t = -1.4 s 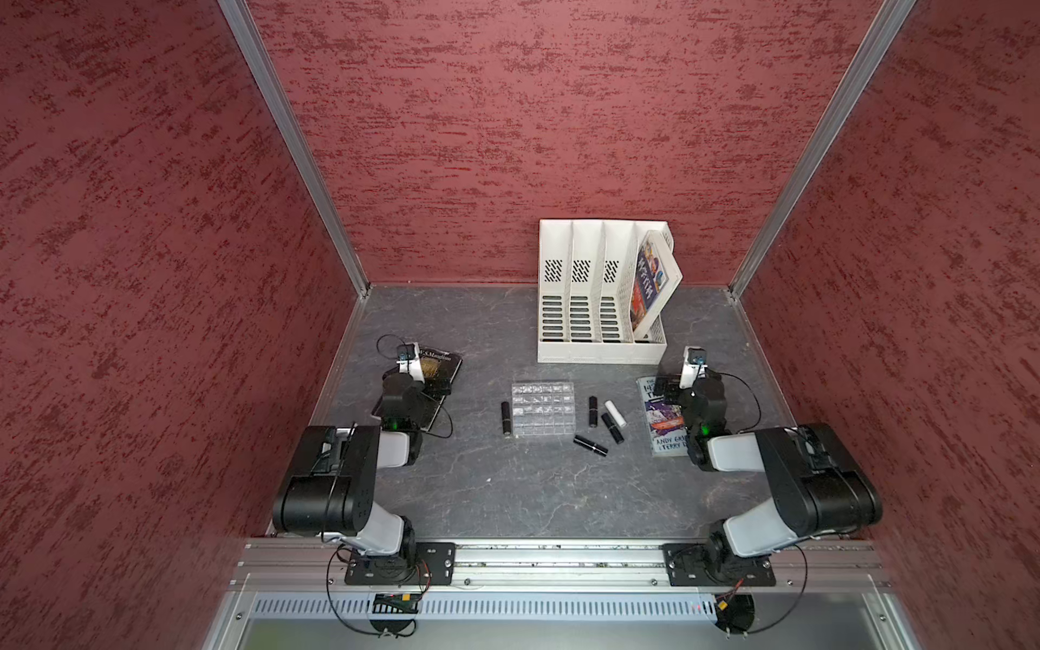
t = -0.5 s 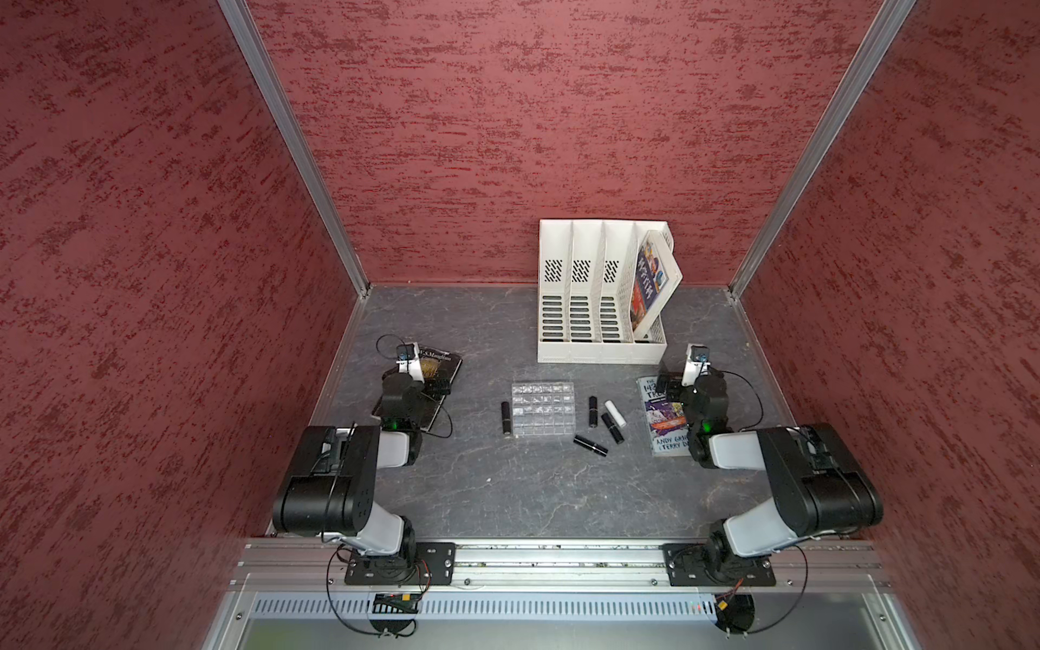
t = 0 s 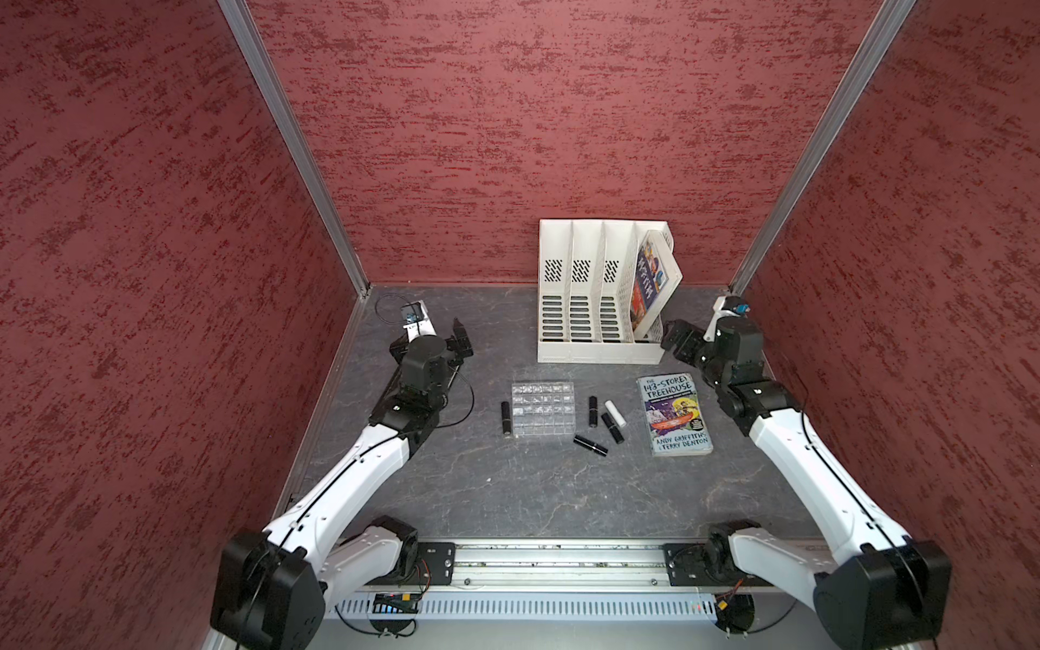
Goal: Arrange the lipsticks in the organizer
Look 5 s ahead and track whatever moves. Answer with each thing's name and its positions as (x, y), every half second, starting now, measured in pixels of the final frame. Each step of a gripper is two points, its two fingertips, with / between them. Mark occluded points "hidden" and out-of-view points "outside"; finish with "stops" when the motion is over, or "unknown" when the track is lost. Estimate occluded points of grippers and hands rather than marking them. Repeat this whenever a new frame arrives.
robot's left gripper: (412, 332)/(456, 321) (476, 387)/(519, 384) (475, 405)/(514, 396) (481, 412)/(517, 402) (480, 424)/(504, 415) (491, 426)/(521, 418) (495, 417)/(525, 409) (498, 415)/(529, 409) (499, 415)/(530, 410) stops
robot's right gripper: (667, 323)/(702, 339) (616, 417)/(638, 419) (603, 442)/(615, 440) (584, 439)/(598, 435) (578, 420)/(589, 418) (581, 434)/(600, 430) (598, 426)/(613, 424) (608, 412)/(622, 410) (609, 409)/(621, 407) stops

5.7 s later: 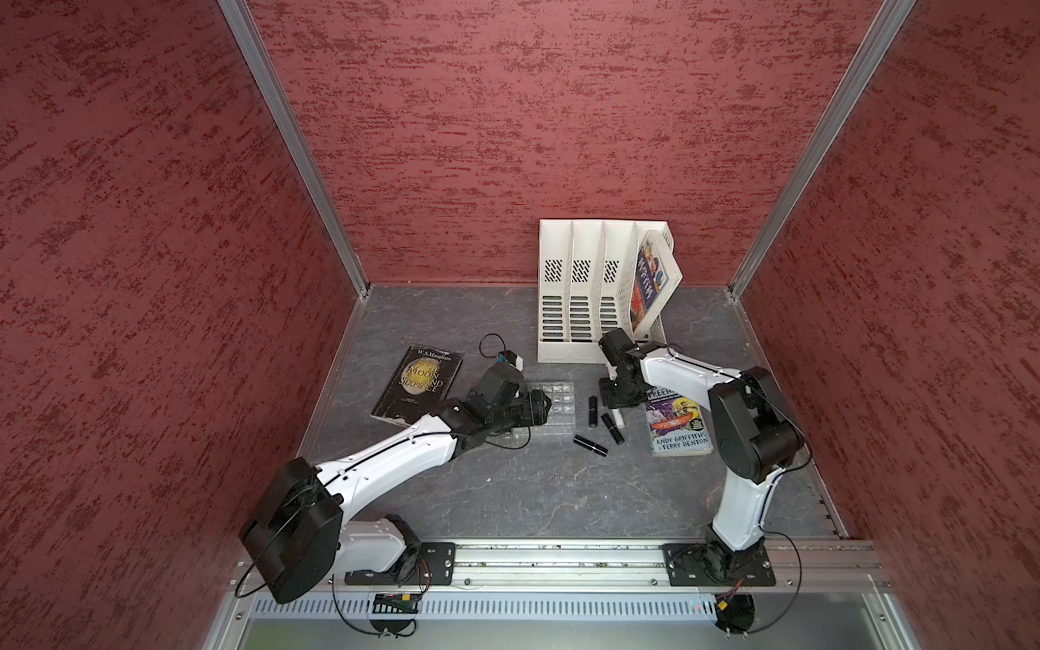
white lipstick: (616, 413) (621, 398) (609, 435) (602, 423) (603, 413) (603, 414) hidden (596, 379) (601, 396) stops
robot's left gripper: (521, 405)/(550, 403) (543, 401)/(567, 402) (566, 419)/(587, 424) (586, 428)/(603, 434) (590, 426)/(603, 430) (599, 425)/(610, 429) (608, 422)/(613, 424) (592, 389)/(596, 390) (599, 410)/(599, 412) stops
robot's right gripper: (611, 404)/(620, 403) (614, 384)/(622, 383) (602, 420)/(608, 421) (596, 405)/(602, 406) (604, 395)/(611, 397) (608, 394)/(616, 397) (610, 397)/(617, 400) (604, 374)/(626, 389) (604, 387)/(612, 391) stops

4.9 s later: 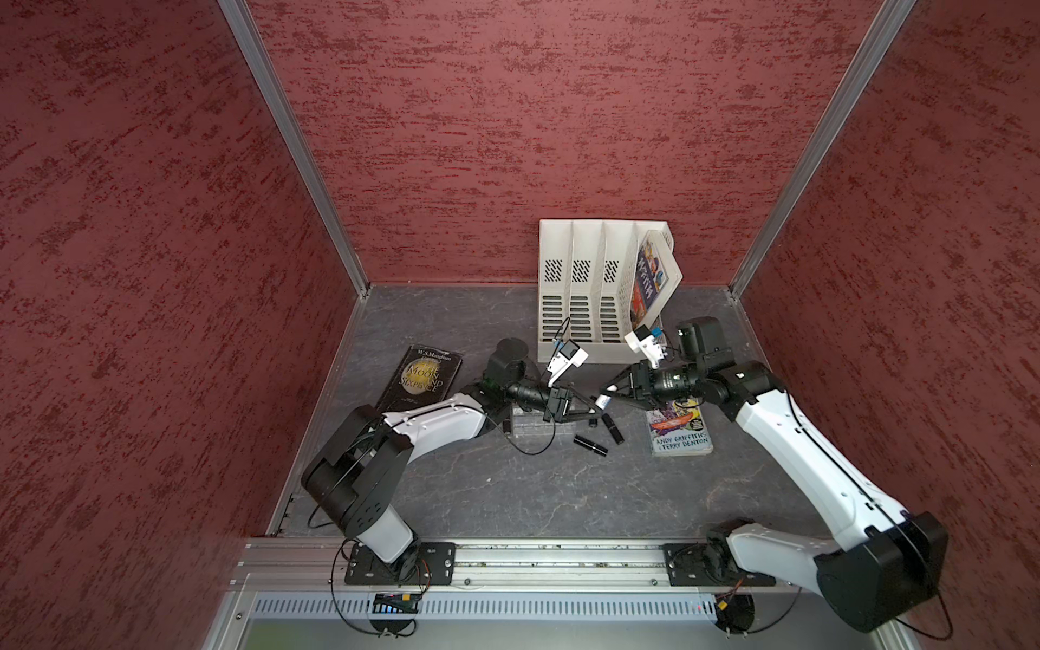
white lipstick: (605, 398) (597, 397) (590, 396) (577, 383) (567, 372) (565, 369) (571, 372) (590, 383) (609, 395) (621, 401) hidden
robot's left gripper: (601, 411)/(602, 414) (573, 389)/(579, 398) (550, 385)/(563, 393) (545, 390)/(557, 399) (546, 380)/(558, 388) (551, 377)/(562, 381) (549, 374)/(561, 377) (562, 382)/(573, 387) (567, 391)/(582, 400) (485, 372)/(512, 370) (492, 386)/(517, 383)
robot's right gripper: (601, 390)/(606, 394) (601, 387)/(605, 390) (594, 385)/(598, 390) (577, 369)/(577, 376) (572, 362)/(572, 369) (567, 364)/(567, 371) (571, 360)/(575, 365) (575, 377)/(581, 380) (580, 376)/(586, 379) (625, 398)/(632, 400) (589, 392)/(597, 391)

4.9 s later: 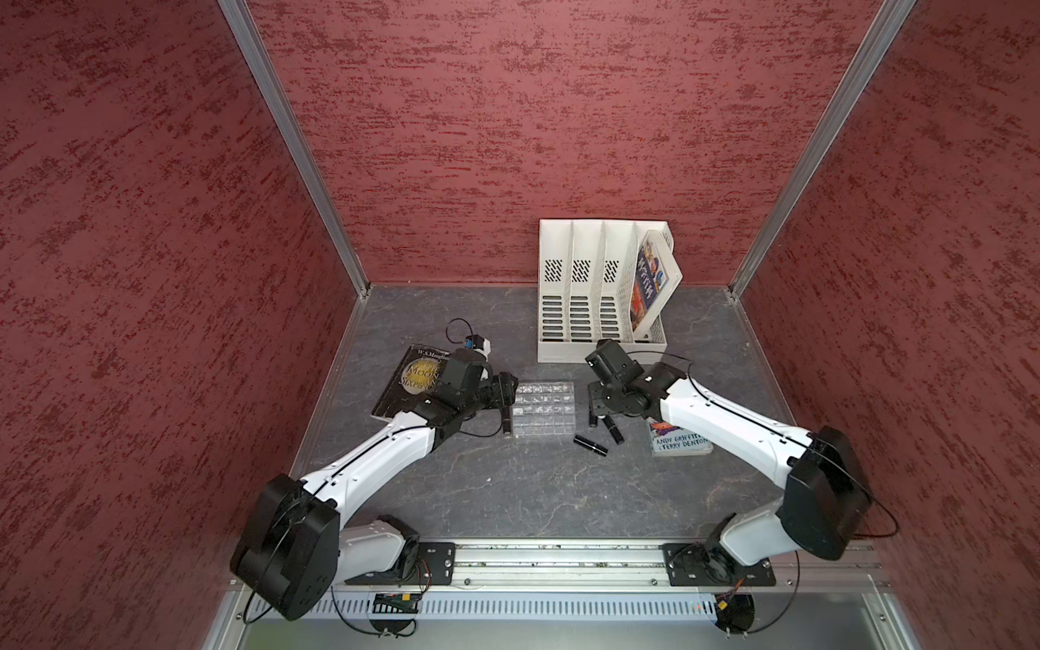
black lipstick: (613, 427) (613, 427) (613, 427) (613, 427) (613, 427) (613, 427) (613, 427) (613, 428) (614, 428) (603, 411) (596, 401)
robot's left gripper: (490, 384)/(516, 381) (475, 390)/(498, 383) (466, 395)/(487, 386) (467, 395)/(488, 386) (469, 396)/(491, 388) (481, 413)/(504, 409) (488, 425)/(506, 420) (487, 415)/(508, 411) (497, 412)/(518, 409) (564, 422)/(588, 430) (592, 422)/(610, 428)
robot's right gripper: (599, 398)/(606, 397) (519, 371)/(527, 368) (512, 373)/(519, 371) (513, 372)/(520, 370) (512, 377)/(523, 374) (543, 374)/(560, 370) (609, 407)/(620, 407) (610, 427)/(629, 425) (609, 429)/(619, 428) (604, 405)/(611, 406) (590, 400)/(596, 403)

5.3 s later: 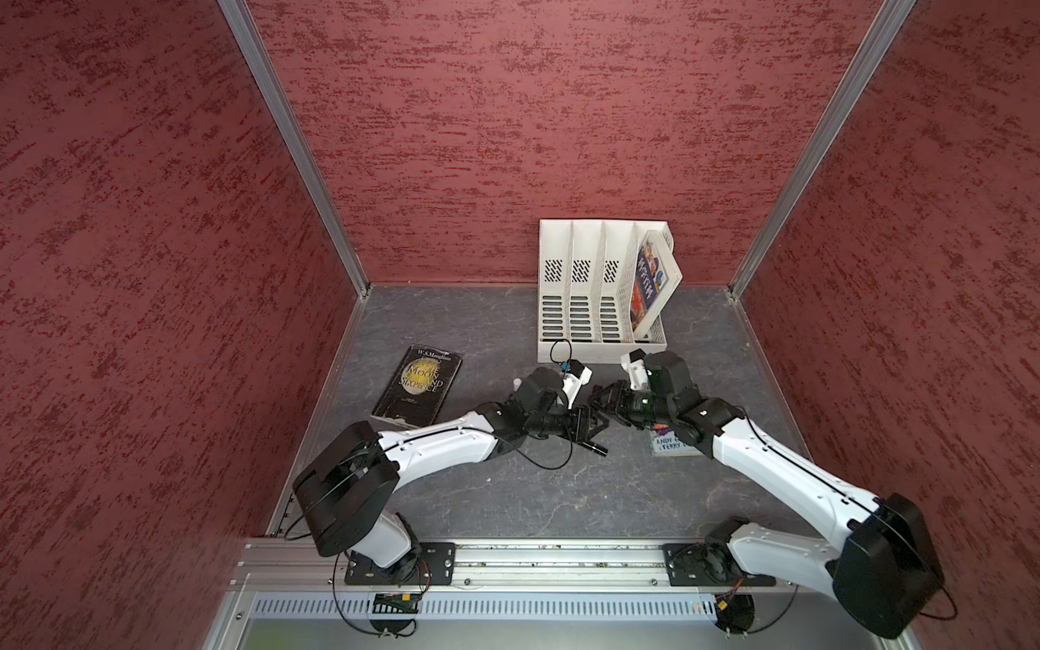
black lipstick: (595, 401) (593, 403) (596, 404) (599, 404) (597, 403) (574, 394) (531, 382) hidden hidden hidden hidden
robot's left gripper: (596, 420)/(608, 424) (595, 420)/(601, 422) (593, 420)/(599, 423) (595, 424)/(600, 429) (597, 426)/(602, 431) (556, 397)/(583, 409) (467, 386)/(497, 381) (464, 391)/(494, 386) (467, 390)/(496, 385) (501, 407)/(532, 413) (518, 415)/(548, 421)
robot's right gripper: (588, 401)/(593, 404) (582, 402)/(590, 408) (587, 398)/(600, 411) (600, 400)/(609, 408) (601, 404)/(606, 408) (596, 381)/(600, 386) (526, 372)/(534, 370) (525, 372)/(533, 369) (527, 376)/(544, 370) (601, 385)/(620, 387) (592, 410)/(608, 411)

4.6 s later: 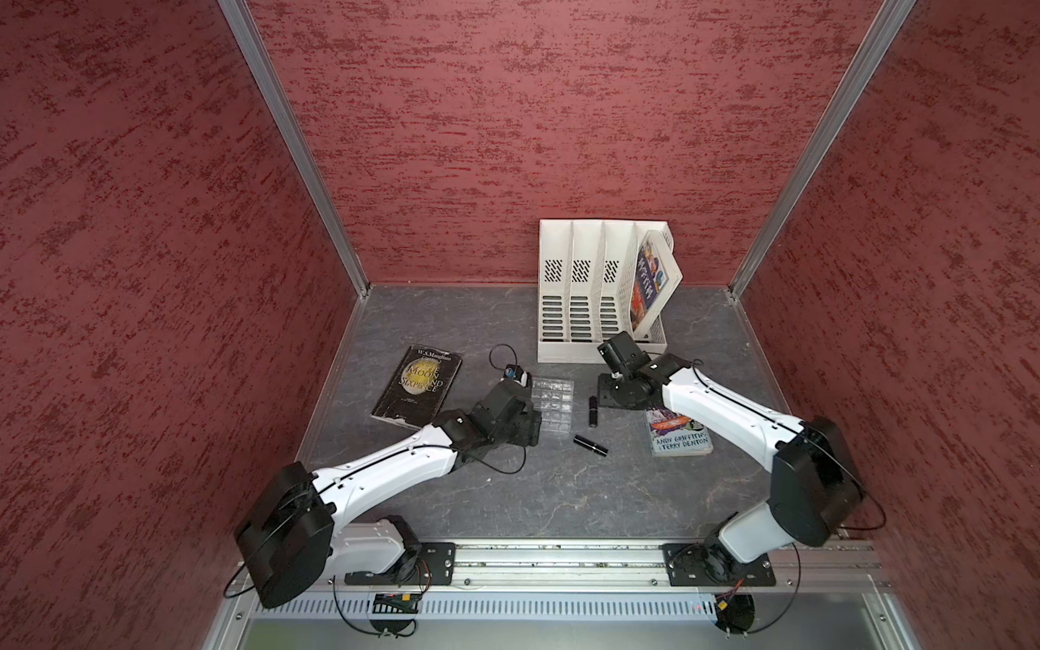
black lipstick: (593, 411) (593, 411) (596, 411) (586, 398) (578, 395) (573, 394) (563, 391) (553, 387) (542, 384) hidden hidden
robot's left gripper: (509, 414)/(539, 421) (520, 415)/(549, 420) (525, 414)/(553, 419) (562, 417)/(584, 421) (579, 417)/(589, 419) (578, 413)/(584, 415) (582, 417)/(587, 422) (579, 415)/(586, 424) (470, 376)/(501, 375) (467, 392)/(497, 389) (471, 394)/(500, 391)
robot's right gripper: (600, 395)/(619, 397) (590, 408)/(605, 409) (590, 406)/(598, 407) (586, 385)/(593, 387) (572, 392)/(579, 395) (569, 388)/(585, 397) (580, 384)/(589, 389) (578, 389)/(583, 392) (548, 374)/(555, 374) (538, 365)/(546, 363) (536, 363)/(546, 362)

